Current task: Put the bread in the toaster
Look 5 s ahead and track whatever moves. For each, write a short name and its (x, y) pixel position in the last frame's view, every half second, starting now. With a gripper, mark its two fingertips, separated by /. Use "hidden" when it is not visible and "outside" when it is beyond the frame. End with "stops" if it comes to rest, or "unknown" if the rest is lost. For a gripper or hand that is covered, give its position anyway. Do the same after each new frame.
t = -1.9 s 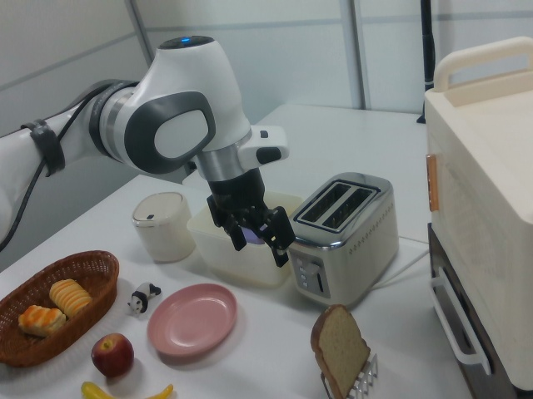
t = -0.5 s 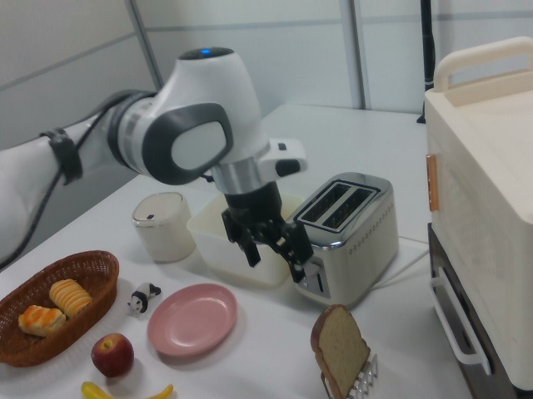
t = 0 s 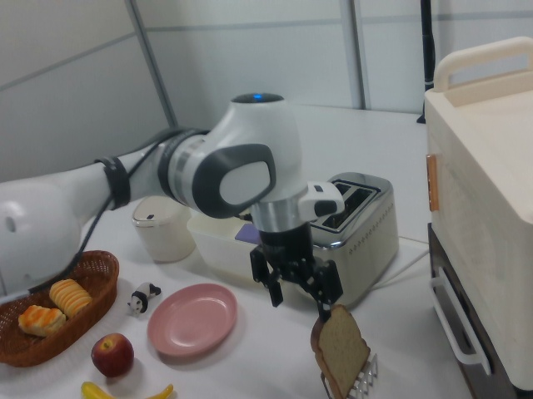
slice of bread: (340, 352) (340, 352) (341, 352) (342, 352) (343, 347) (346, 314) (349, 281) (353, 233) (358, 181) (352, 180) (346, 178)
gripper: (326, 318)/(281, 304) (337, 328)/(295, 315) (338, 332)/(305, 322) (328, 332)/(317, 329) (326, 330)/(319, 328) (331, 310)/(324, 308) (330, 275)/(323, 274) (332, 220)/(325, 218) (329, 166)/(324, 164) (319, 163)/(314, 160) (317, 170)/(312, 167)

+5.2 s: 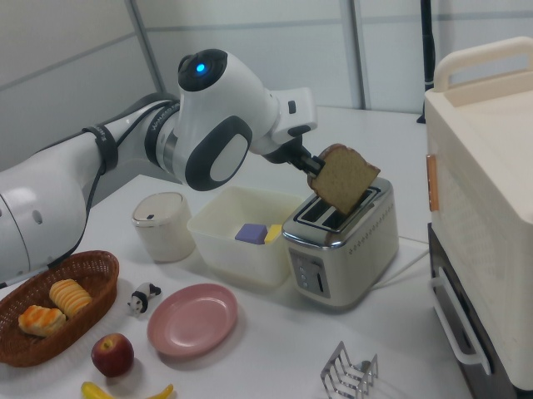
slice of bread: (343, 178) (338, 183) (334, 188) (331, 191) (333, 195) (338, 202) stops
gripper: (316, 174)/(312, 171) (315, 189)/(310, 186) (306, 197)/(300, 194) (296, 196)/(290, 193) (297, 197)/(291, 194) (308, 200)/(282, 185) (311, 199)/(283, 183) (323, 207)/(290, 187) (334, 211)/(310, 198) (325, 203)/(320, 200) (324, 200)/(320, 198)

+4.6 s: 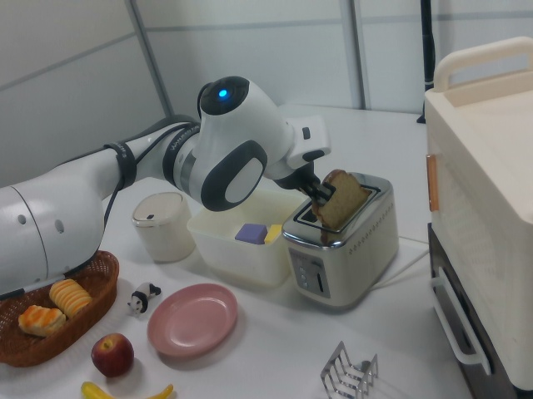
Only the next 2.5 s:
gripper: (324, 201)/(320, 199) (323, 200)/(319, 197) (332, 188)/(321, 182) (339, 189)/(304, 172) (320, 189)/(285, 172) (298, 222)/(262, 205)

